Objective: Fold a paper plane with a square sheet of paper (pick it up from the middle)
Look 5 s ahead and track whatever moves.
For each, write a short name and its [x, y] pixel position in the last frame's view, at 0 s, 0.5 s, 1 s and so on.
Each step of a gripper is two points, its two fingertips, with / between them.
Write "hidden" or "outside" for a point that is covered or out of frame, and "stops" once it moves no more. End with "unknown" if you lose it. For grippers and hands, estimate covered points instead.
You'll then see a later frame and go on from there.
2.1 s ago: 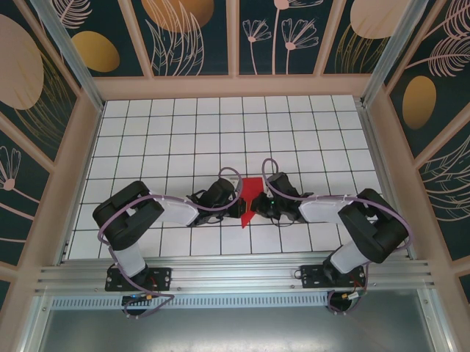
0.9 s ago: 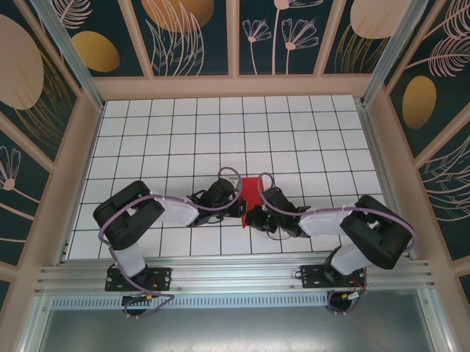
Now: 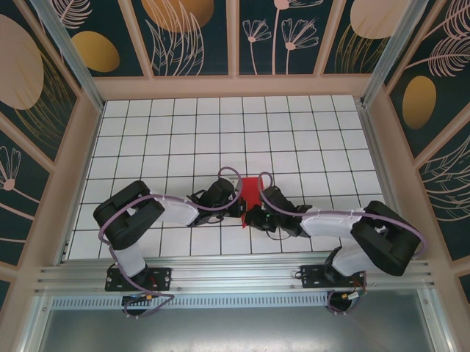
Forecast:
robot's left gripper: [245, 206]/[245, 206] [245, 206]/[245, 206] [245, 207]/[245, 207] [245, 207]/[245, 207] [245, 208]/[245, 208] [243, 204]/[246, 205] [242, 203]/[244, 204] [237, 200]/[241, 201] [238, 203]/[243, 205] [242, 207]/[243, 207] [245, 209]/[245, 209]
robot's right gripper: [246, 219]/[248, 220] [263, 198]/[264, 200] [259, 198]/[261, 199] [259, 199]/[261, 200] [266, 190]/[272, 194] [262, 197]/[269, 201] [258, 199]/[263, 202] [255, 198]/[262, 201] [252, 199]/[258, 200] stops

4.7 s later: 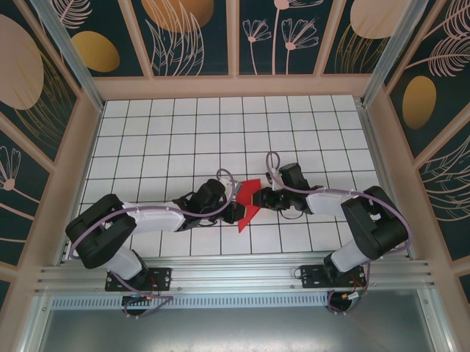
robot's left gripper: [245, 211]/[245, 211] [244, 209]/[244, 209] [243, 209]/[243, 209] [241, 204]/[246, 205] [240, 212]/[248, 215] [235, 209]/[244, 212] [223, 195]/[235, 199] [234, 207]/[243, 211] [244, 210]/[251, 213] [244, 212]/[251, 215] [243, 212]/[246, 213]

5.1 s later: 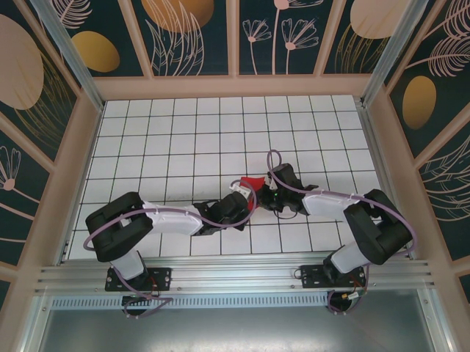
robot's right gripper: [254, 200]/[255, 201] [251, 196]/[253, 196] [251, 194]/[252, 195] [250, 194]/[252, 195] [251, 188]/[259, 192] [252, 189]/[262, 192] [249, 191]/[260, 194] stops

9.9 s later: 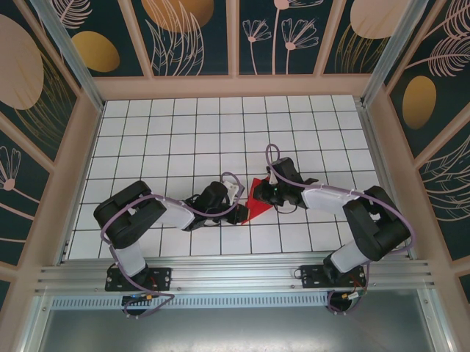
robot's left gripper: [248, 213]/[249, 213] [248, 214]/[248, 214] [247, 213]/[250, 214] [247, 215]/[248, 215] [247, 215]/[249, 215] [248, 216]/[248, 216] [247, 216]/[248, 216] [247, 216]/[247, 216] [242, 204]/[244, 204] [251, 210]/[251, 210] [249, 214]/[249, 214]

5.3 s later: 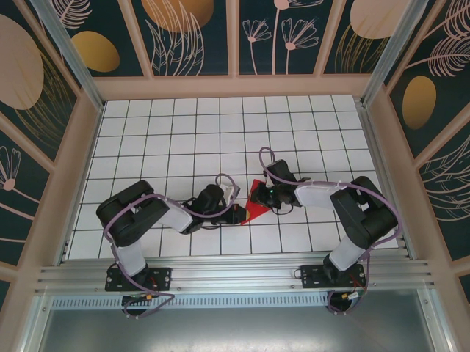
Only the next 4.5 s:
robot's left gripper: [248, 215]/[248, 215] [245, 217]/[245, 217] [243, 206]/[243, 206] [251, 212]/[251, 212] [248, 215]/[248, 215] [247, 216]/[247, 216] [245, 216]/[245, 217] [244, 218]/[244, 218] [235, 222]/[235, 222] [248, 210]/[248, 210]

